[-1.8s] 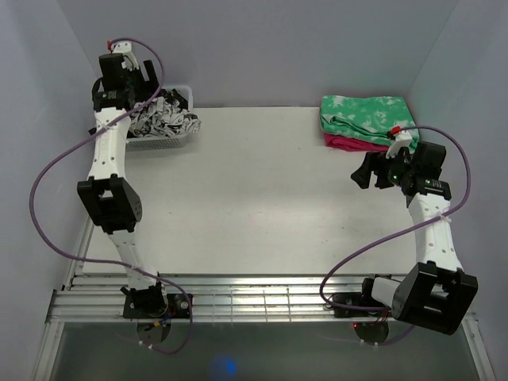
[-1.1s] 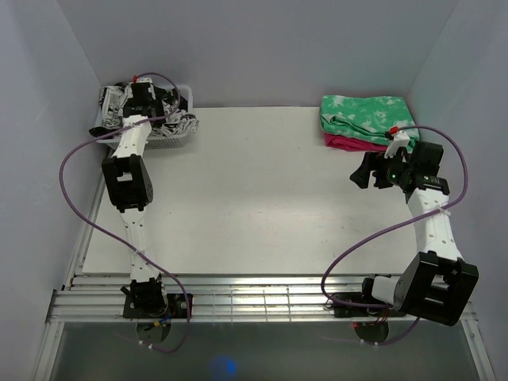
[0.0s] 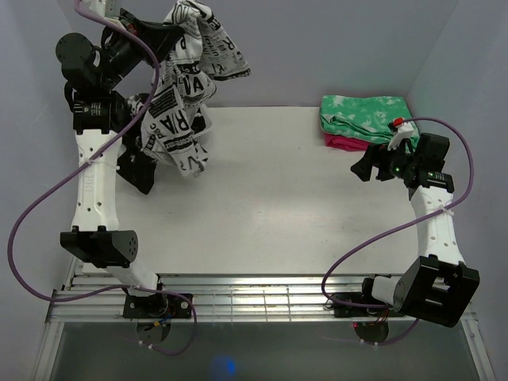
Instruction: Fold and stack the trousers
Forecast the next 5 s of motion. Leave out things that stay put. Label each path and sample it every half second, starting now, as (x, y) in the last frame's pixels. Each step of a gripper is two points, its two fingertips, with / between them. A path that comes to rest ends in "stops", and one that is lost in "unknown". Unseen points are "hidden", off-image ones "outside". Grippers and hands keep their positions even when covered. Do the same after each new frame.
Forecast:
newspaper-print trousers: (184, 95) (241, 141) (248, 194) (248, 202) (248, 203) (268, 203) (294, 204) (310, 199) (315, 198) (306, 207) (299, 213)
black trousers with white blotches: (144, 141) (140, 132) (150, 133) (149, 132) (148, 131) (148, 130) (148, 127) (148, 125) (152, 117) (150, 112) (148, 110)
white plastic basket: (163, 124) (161, 127) (162, 127) (163, 127) (163, 127) (163, 127) (163, 127) (163, 128) (159, 123) (156, 119) (155, 117)
robot's left gripper: (181, 27)/(181, 27) (256, 93)/(256, 93) (226, 98)/(239, 102) (159, 134)/(178, 130) (151, 138)/(166, 134) (169, 166)/(177, 158) (160, 143)/(168, 134) (149, 132)/(158, 124) (178, 160)/(187, 154) (156, 142)/(165, 133) (174, 140)/(187, 140)
robot's right gripper: (352, 167)/(373, 163) (351, 166)/(372, 162) (335, 167)/(353, 160) (240, 180)/(252, 164) (211, 204)/(217, 185) (236, 180)/(236, 179) (280, 175)/(280, 175) (309, 162)/(309, 162) (316, 147)/(317, 146) (315, 154)/(316, 154) (274, 192)/(276, 183)

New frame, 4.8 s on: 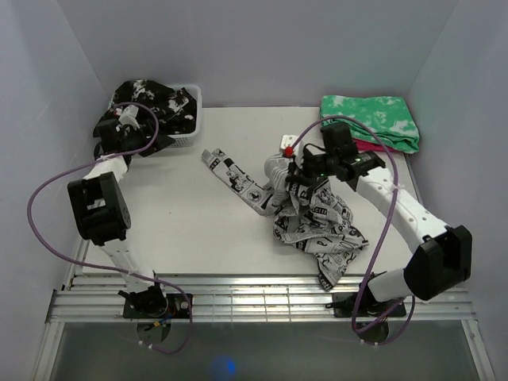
newspaper-print trousers: (300, 213) (298, 213) (297, 212) (289, 212) (286, 209) (286, 209) (286, 209) (286, 210) (287, 204) (278, 190) (266, 196)
robot's left gripper: (164, 144)/(175, 140) (211, 162)/(224, 172) (217, 171)/(218, 174) (160, 199)/(160, 199) (179, 156)/(188, 170) (269, 221)/(263, 238) (285, 221)/(281, 232) (278, 209)/(278, 209) (240, 166)/(240, 166) (210, 151)/(218, 156) (205, 191)/(217, 196)
robot's right gripper: (285, 179)/(286, 176) (325, 185)/(339, 168) (356, 242)/(360, 226) (367, 212)/(367, 212) (372, 204)/(373, 203) (370, 206)/(370, 206) (371, 206)/(371, 206) (378, 201)/(378, 201) (368, 172)/(368, 172) (349, 156)/(361, 142) (375, 210)/(389, 207)

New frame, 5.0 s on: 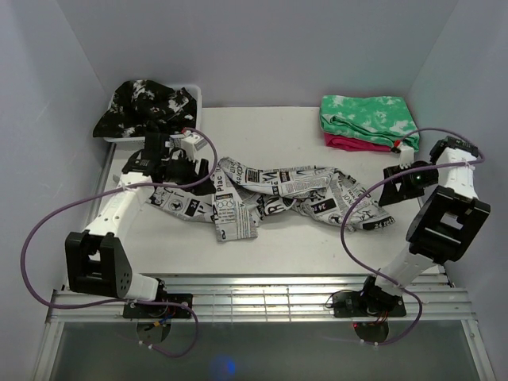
newspaper-print trousers: (266, 196) (266, 196) (266, 196) (270, 196) (280, 196) (288, 197) (287, 197) (284, 195) (284, 195) (284, 195) (278, 192)
robot's left gripper: (204, 183)/(216, 190) (204, 209)/(215, 209) (207, 208)/(215, 207) (214, 212)/(221, 210) (220, 204)/(225, 203) (233, 205)/(234, 205) (205, 184)/(205, 184) (187, 159)/(187, 159) (156, 163)/(171, 172) (150, 190)/(156, 206) (153, 221)/(153, 221)
robot's right gripper: (379, 204)/(394, 200) (376, 212)/(390, 215) (373, 218)/(380, 222) (383, 209)/(384, 209) (401, 196)/(401, 196) (404, 193)/(405, 193) (418, 191)/(419, 190) (421, 164)/(422, 164) (402, 158)/(403, 157) stops

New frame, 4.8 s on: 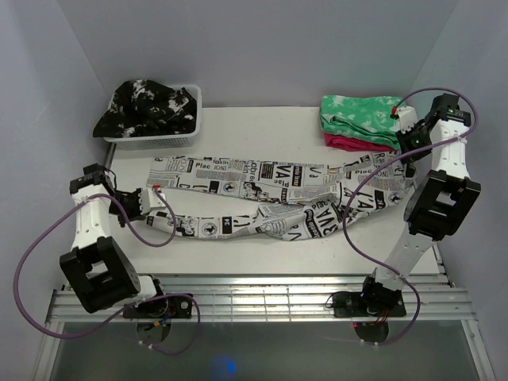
newspaper-print trousers: (284, 195) (268, 188) (255, 182) (258, 182) (254, 182) (253, 182) (238, 181) (228, 181) (227, 181) (226, 181) (223, 182)
robot's left gripper: (145, 217)/(145, 217) (119, 170)/(119, 170) (140, 193)/(143, 191) (208, 136)/(219, 156) (331, 184)/(332, 204) (343, 184)/(343, 184) (306, 145)/(306, 145) (291, 148)/(291, 148) (290, 149)/(290, 149) (288, 149)/(288, 149) (286, 157)/(286, 157)
robot's right gripper: (404, 162)/(405, 161) (402, 150)/(404, 149) (356, 150)/(375, 139) (395, 160)/(416, 159) (400, 169)/(418, 174) (395, 183)/(411, 188) (380, 192)/(393, 196) (336, 189)/(349, 188) (327, 182)/(338, 187) (325, 190)/(334, 203) (332, 161)/(335, 163)

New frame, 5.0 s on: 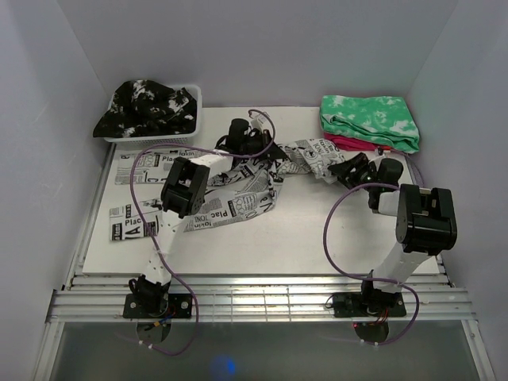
newspaper-print trousers: (222, 182) (229, 181) (229, 183) (229, 183) (229, 183) (229, 183) (229, 183) (232, 183) (256, 190) (266, 194) (266, 194)
robot's left gripper: (286, 156)/(286, 156) (267, 140)/(274, 145) (300, 184)/(301, 194) (326, 181)/(325, 192) (330, 172)/(331, 180) (321, 173)/(322, 181) (327, 175)/(327, 175) (323, 193)/(323, 193) (370, 216)/(370, 216) (335, 237)/(341, 254) (179, 154)/(186, 160)
robot's right gripper: (329, 167)/(335, 175) (339, 122)/(340, 122) (337, 130)/(337, 130) (337, 136)/(337, 136) (337, 135)/(337, 136) (337, 136)/(337, 136) (337, 137)/(337, 137) (339, 134)/(339, 134) (370, 146)/(371, 146) (371, 165)/(385, 165) (374, 172)/(391, 162)

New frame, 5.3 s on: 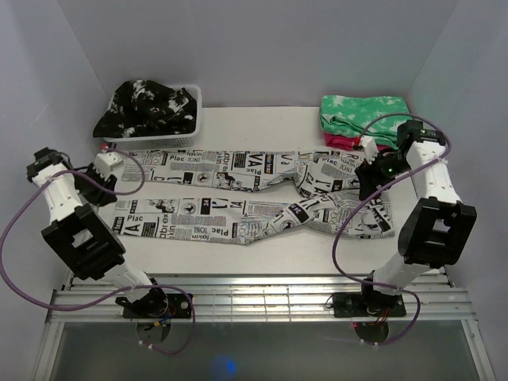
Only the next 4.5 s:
robot's left gripper: (113, 191)/(119, 197) (120, 231)/(124, 243) (121, 232)/(125, 244) (121, 230)/(125, 242) (118, 229)/(122, 242) (115, 228)/(119, 237) (118, 229)/(118, 229) (106, 218)/(106, 218) (96, 204)/(96, 204) (114, 180)/(124, 179)
robot's right gripper: (360, 198)/(369, 186) (306, 229)/(301, 207) (271, 243)/(261, 228) (259, 239)/(257, 236) (258, 235)/(258, 235) (260, 233)/(260, 232) (262, 218)/(262, 218) (279, 227)/(279, 227) (247, 200)/(247, 200) (260, 181)/(261, 161)

